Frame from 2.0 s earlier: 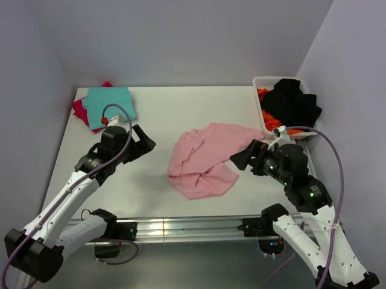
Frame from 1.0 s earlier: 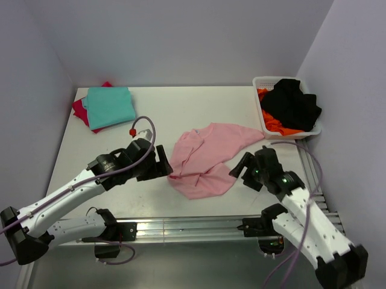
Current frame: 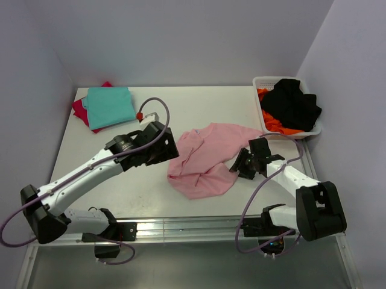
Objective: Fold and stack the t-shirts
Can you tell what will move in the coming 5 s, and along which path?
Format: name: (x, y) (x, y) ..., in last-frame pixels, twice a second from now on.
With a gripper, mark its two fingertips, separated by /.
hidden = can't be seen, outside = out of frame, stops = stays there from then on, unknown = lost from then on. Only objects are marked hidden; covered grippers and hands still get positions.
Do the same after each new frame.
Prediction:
pink t-shirt: (208, 157) (208, 158) (208, 158) (208, 158) (209, 158) (207, 154) (204, 146) (187, 124) (178, 129) (171, 143) (173, 130)
robot's left gripper: (160, 158)/(177, 152) (168, 144)/(183, 141) (178, 155)/(193, 156) (173, 159)/(185, 159) (176, 155)/(177, 155) (173, 153)/(178, 153) (174, 153)/(174, 153) (119, 97)/(119, 97) (106, 95)/(106, 95) (97, 98)/(97, 98) (132, 61)/(132, 61)
robot's right gripper: (230, 170)/(238, 175) (235, 179)/(235, 179) (236, 181)/(236, 181) (237, 182)/(237, 182) (237, 182)/(237, 182) (237, 183)/(237, 183) (237, 183)/(237, 183) (243, 124)/(243, 124) (258, 107)/(258, 107) (270, 111)/(270, 111) (253, 82)/(253, 82)

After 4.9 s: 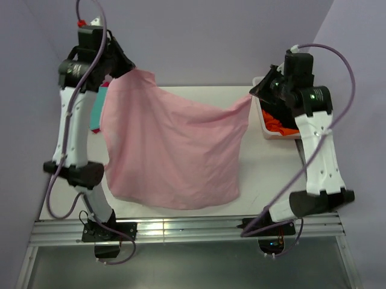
pink t-shirt: (172, 149) (177, 76) (181, 123) (181, 155) (179, 167) (180, 161) (178, 138) (177, 131) stops
robot's left gripper: (133, 64)/(133, 64) (107, 25)/(107, 25) (128, 132)/(128, 132) (129, 186)/(141, 174) (128, 164)/(140, 150) (149, 150)/(149, 150) (148, 123)/(148, 123) (133, 116)/(146, 103) (130, 143)/(142, 130) (130, 147)/(143, 136) (130, 148)/(143, 138)
robot's right gripper: (252, 91)/(252, 91) (263, 53)/(263, 53) (248, 132)/(248, 132) (234, 173)/(246, 182) (235, 159)/(245, 166) (233, 158)/(233, 158) (229, 127)/(229, 127) (228, 118)/(234, 123) (220, 138)/(227, 142) (212, 146)/(218, 149) (217, 142)/(224, 145)

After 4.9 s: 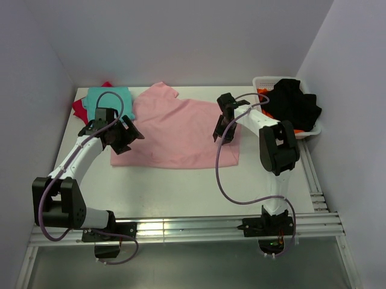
pink t-shirt: (177, 131) (177, 131) (177, 131) (178, 131) (180, 133) (180, 133) (180, 133) (181, 136) (184, 144) stops
robot's left gripper: (130, 148)/(143, 137) (131, 153)/(144, 143) (130, 155)/(143, 145) (130, 155)/(143, 145) (130, 155)/(143, 145) (130, 155)/(143, 145) (130, 155)/(143, 145) (131, 154)/(143, 144) (131, 155)/(143, 145) (136, 162)/(146, 155) (139, 162)/(150, 155)
robot's right gripper: (215, 141)/(222, 144) (221, 144)/(228, 146) (225, 148)/(225, 148) (227, 149)/(227, 149) (228, 148)/(230, 149) (229, 151)/(231, 152) (231, 150)/(231, 150) (232, 176)/(232, 176) (232, 197)/(243, 199) (228, 190)/(239, 191) (229, 190)/(240, 191)

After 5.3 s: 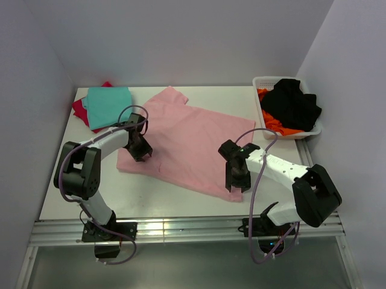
pink t-shirt: (185, 145) (185, 146) (185, 147) (184, 148) (184, 148) (184, 148) (181, 152) (180, 155) (180, 155) (180, 151) (182, 143)
robot's left gripper: (144, 160)/(150, 156) (147, 161)/(147, 161) (145, 168)/(145, 168) (137, 199)/(151, 182) (151, 152)/(151, 152) (146, 170)/(146, 170) (141, 186)/(141, 186) (129, 193)/(144, 179) (145, 171)/(145, 171) (136, 182)/(136, 182) (141, 177)/(141, 177)
robot's right gripper: (230, 191)/(241, 191) (230, 191)/(240, 191) (229, 191)/(238, 191) (228, 192)/(237, 192) (229, 189)/(237, 189) (230, 188)/(238, 188) (231, 188)/(239, 188) (230, 186)/(238, 187) (221, 158)/(221, 158) (218, 147)/(218, 147) (216, 131)/(216, 131)

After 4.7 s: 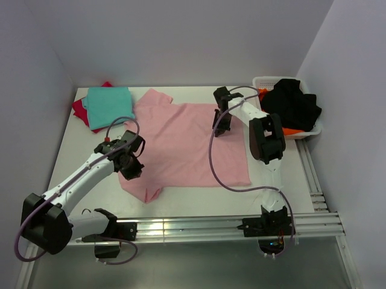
pink t-shirt: (180, 144) (183, 143) (183, 146) (181, 148) (181, 149) (181, 150) (180, 150) (181, 150) (183, 152) (184, 151) (182, 147)
robot's left gripper: (138, 175)/(138, 175) (144, 177)/(144, 177) (149, 181)/(149, 181) (143, 190)/(143, 190) (144, 196)/(144, 196) (140, 209)/(140, 209) (138, 201)/(151, 191) (143, 211)/(154, 206) (152, 215)/(158, 211) (163, 212)/(163, 212) (147, 182)/(147, 182)
robot's right gripper: (217, 136)/(217, 136) (217, 137)/(220, 138) (224, 125)/(227, 126) (231, 139)/(234, 140) (232, 140)/(235, 141) (234, 146)/(236, 147) (231, 147)/(242, 151) (233, 156)/(245, 162) (233, 159)/(246, 164) (236, 170)/(250, 175) (243, 176)/(255, 184)

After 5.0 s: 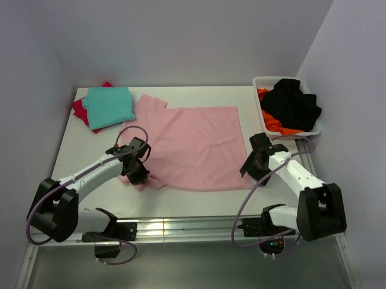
pink t-shirt: (182, 147) (180, 147) (180, 147) (180, 148) (180, 143) (180, 139) (179, 138) (179, 138) (179, 138) (179, 138) (182, 132)
robot's left gripper: (144, 182)/(144, 182) (143, 185)/(143, 185) (145, 186)/(145, 186) (144, 186)/(144, 186) (145, 167)/(145, 167) (141, 150)/(141, 150) (126, 127)/(142, 116) (130, 149)/(136, 145) (141, 157)/(141, 157) (143, 154)/(143, 154) (146, 140)/(146, 140)
robot's right gripper: (243, 176)/(256, 184) (236, 180)/(247, 189) (241, 186)/(244, 188) (245, 191)/(245, 191) (249, 169)/(249, 169) (249, 150)/(249, 150) (235, 126)/(252, 134) (242, 135)/(261, 145) (245, 146)/(263, 155) stops

